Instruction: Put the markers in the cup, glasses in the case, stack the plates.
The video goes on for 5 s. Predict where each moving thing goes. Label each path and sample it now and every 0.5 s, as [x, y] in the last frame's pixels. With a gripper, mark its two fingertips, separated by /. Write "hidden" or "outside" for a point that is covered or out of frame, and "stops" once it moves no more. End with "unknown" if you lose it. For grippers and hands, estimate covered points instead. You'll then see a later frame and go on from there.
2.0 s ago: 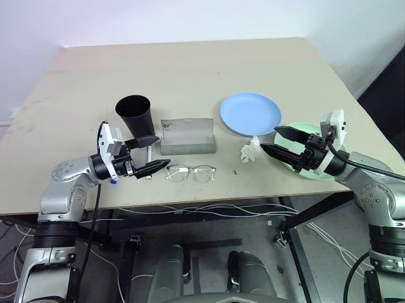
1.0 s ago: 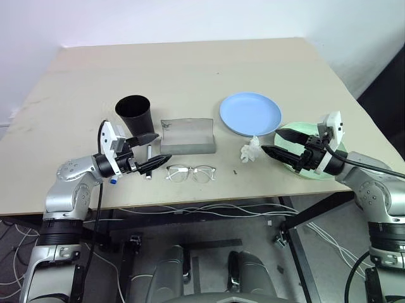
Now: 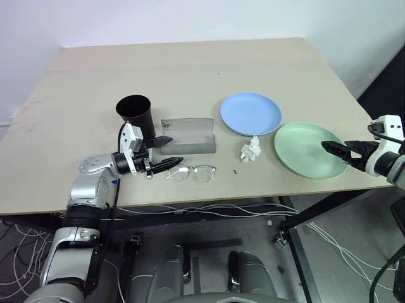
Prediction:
green plate: [311, 150] [311, 150] [311, 152] [295, 102] [258, 97] [243, 108] [242, 109] [244, 110] stops
crumpled white tissue: [251, 150] [251, 150] [251, 150] [248, 149] [246, 148] [243, 148] [244, 148] [245, 148] [246, 148] [247, 147] [235, 140]
left gripper: [173, 139]/[184, 158] [174, 136]/[185, 156] [172, 137]/[183, 157] [173, 134]/[184, 155] [172, 134]/[183, 155] [172, 134]/[184, 154] [173, 132]/[186, 153] [173, 131]/[185, 152] [169, 132]/[181, 152] [167, 133]/[179, 153] [164, 131]/[177, 152]
right gripper: [344, 143]/[321, 143] [342, 155]/[330, 150] [343, 147]/[339, 144] [328, 104]/[326, 102] [290, 97]/[288, 95] [269, 106]/[267, 103] [265, 107]/[261, 102] [261, 113]/[248, 106] [249, 128]/[232, 136] [252, 143]/[234, 158] [245, 140]/[243, 141]

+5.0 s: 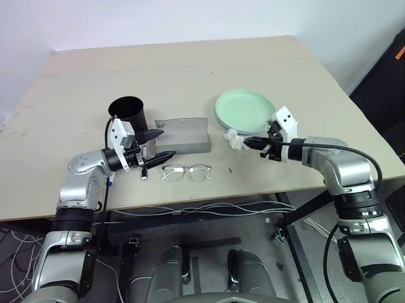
green plate: [246, 110] [244, 110] [242, 110] [243, 110] [242, 110] [241, 110] [240, 109] [239, 109] stops
crumpled white tissue: [235, 140] [240, 121] [249, 109] [253, 105] [258, 105] [260, 105] [259, 105] [257, 105] stops
clear-framed glasses: [186, 173] [185, 173] [184, 173] [184, 173] [184, 173] [183, 173] [182, 174] [181, 174] [178, 171] [172, 148] [166, 130]
gray glasses case: [182, 137] [181, 137] [180, 137] [180, 137] [179, 137] [179, 137] [177, 137] stops
blue-capped marker: [114, 165] [113, 165] [112, 166] [112, 166] [112, 166] [111, 166] [109, 167] [108, 167] stops
black-capped marker: [144, 163] [143, 163] [142, 163] [142, 163] [142, 163] [141, 164] [139, 165] stops
left gripper: [164, 131]/[177, 152] [163, 131]/[176, 151] [162, 130]/[176, 150] [154, 134]/[168, 154] [140, 140]/[155, 161] [124, 143]/[141, 163] [119, 141]/[137, 161] [121, 146]/[137, 165] stops
right gripper: [245, 140]/[243, 141] [254, 106]/[251, 108] [258, 103]/[255, 105] [250, 105]/[242, 110] [233, 108]/[222, 120] [209, 128]/[200, 145] [184, 154]/[181, 173] [179, 166]/[178, 182] [176, 167]/[176, 170] [171, 144]/[171, 148] [163, 128]/[162, 131]

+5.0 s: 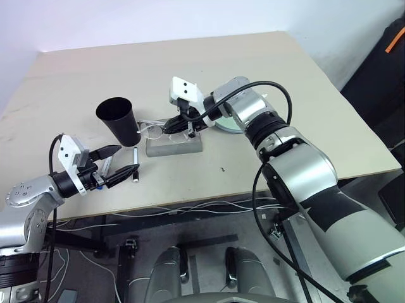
clear-framed glasses: [166, 131] [167, 130] [172, 141] [172, 142] [173, 142] [172, 142] [172, 142] [169, 144] [166, 144] hidden hidden
gray glasses case: [174, 137] [174, 137] [174, 137] [174, 137] [174, 137] [174, 137] [174, 137] [170, 139] [169, 142] [170, 146] [170, 146]
left gripper: [122, 146]/[140, 165] [121, 149]/[138, 167] [120, 150]/[138, 168] [120, 150]/[138, 168] [121, 150]/[139, 168] [121, 148]/[140, 166] [122, 149]/[140, 167] [121, 152]/[140, 170] [119, 151]/[138, 169] [117, 146]/[136, 163] [98, 142]/[121, 153]
right gripper: [163, 128]/[162, 132] [165, 128]/[164, 131] [170, 139]/[169, 142] [174, 123]/[168, 131] [179, 101]/[166, 115] [189, 107]/[179, 114] [191, 117]/[180, 122] [192, 121]/[176, 131] [187, 127]/[173, 140] [177, 139]/[169, 155] [174, 141]/[168, 158]

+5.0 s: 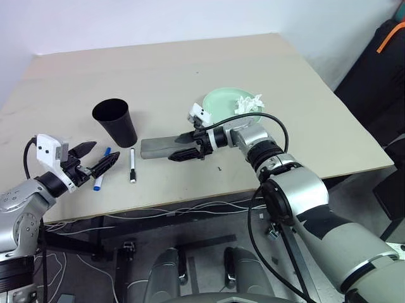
green plate: [232, 109] [234, 109] [234, 109] [238, 109] [240, 109] [240, 109] [239, 109] [239, 109] [240, 109] [241, 109] [244, 110]
crumpled white tissue: [249, 105] [251, 105] [251, 105] [255, 105] [256, 105] [256, 105] [256, 105] [256, 105] [257, 105] [258, 106] [261, 107]
gray glasses case: [170, 146] [170, 146] [170, 146] [175, 145] [176, 145] [176, 145] [176, 145] [175, 145] [176, 145] [177, 145] [180, 145]
blue-capped marker: [103, 169] [103, 169] [103, 169] [108, 166] [110, 165] [101, 162] [90, 159] [79, 155] [19, 51] [82, 45] [99, 64]
black-capped marker: [132, 166] [134, 165] [134, 165] [138, 163] [139, 163] [139, 163] [139, 163] [139, 163] [139, 163] [140, 162] [143, 161]
left gripper: [97, 142]/[120, 152] [84, 166]/[104, 160] [92, 169]/[116, 169] [99, 167]/[122, 167] [101, 166]/[124, 167] [94, 162]/[112, 163] [85, 157]/[98, 158] [77, 151]/[84, 153] [14, 46]/[23, 47] [78, 44]/[86, 45] [96, 63]/[103, 62]
right gripper: [174, 141]/[168, 158] [177, 121]/[173, 141] [202, 114]/[197, 143] [218, 112]/[211, 142] [223, 117]/[215, 146] [224, 117]/[216, 145] [225, 117]/[216, 145] [227, 117]/[217, 145] [225, 113]/[215, 141] [231, 108]/[219, 134] [232, 110]/[220, 135]

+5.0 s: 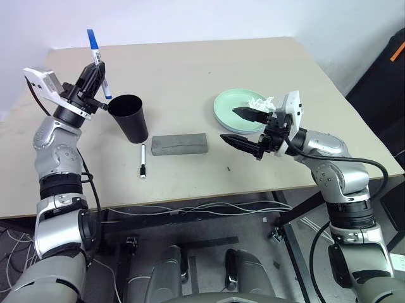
crumpled white tissue: [261, 107] [261, 107] [261, 107] [261, 107] [260, 106] [256, 105] stops
blue-capped marker: [99, 64] [113, 75] [120, 85] [122, 104] [123, 116] [120, 117] stops
left gripper: [96, 63]/[103, 62] [109, 74]/[116, 74] [117, 83]/[124, 84] [114, 82]/[131, 86] [109, 85]/[131, 92] [97, 110]/[117, 116] [102, 155]/[127, 157] [121, 160]/[143, 162] [110, 158]/[124, 159] [59, 144]/[69, 144] [6, 112]/[13, 112]
right gripper: [232, 110]/[220, 135] [234, 111]/[221, 136] [235, 111]/[221, 136] [235, 112]/[222, 137] [235, 112]/[222, 137] [233, 111]/[221, 136] [227, 110]/[215, 135] [228, 112]/[217, 137] [229, 114]/[218, 139] [228, 117]/[218, 142] [228, 120]/[218, 144]

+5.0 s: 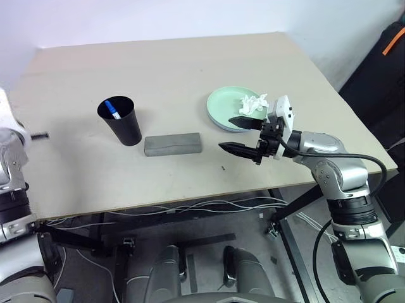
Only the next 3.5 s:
black-capped marker: hidden [37, 30] [84, 47] [111, 70] [120, 84] [130, 103] [132, 114] [132, 116]
left gripper: [6, 112]/[13, 112] [33, 32]/[41, 31] [80, 49]/[88, 47] [107, 71]/[114, 70] [114, 77]/[122, 78] [116, 77]/[126, 81] [106, 71]/[127, 77] [100, 84]/[119, 99]
right gripper: [228, 120]/[218, 144] [228, 117]/[218, 142] [234, 117]/[222, 143] [236, 118]/[224, 143] [239, 119]/[226, 144] [241, 119]/[228, 143] [241, 119]/[228, 143] [243, 115]/[230, 140]

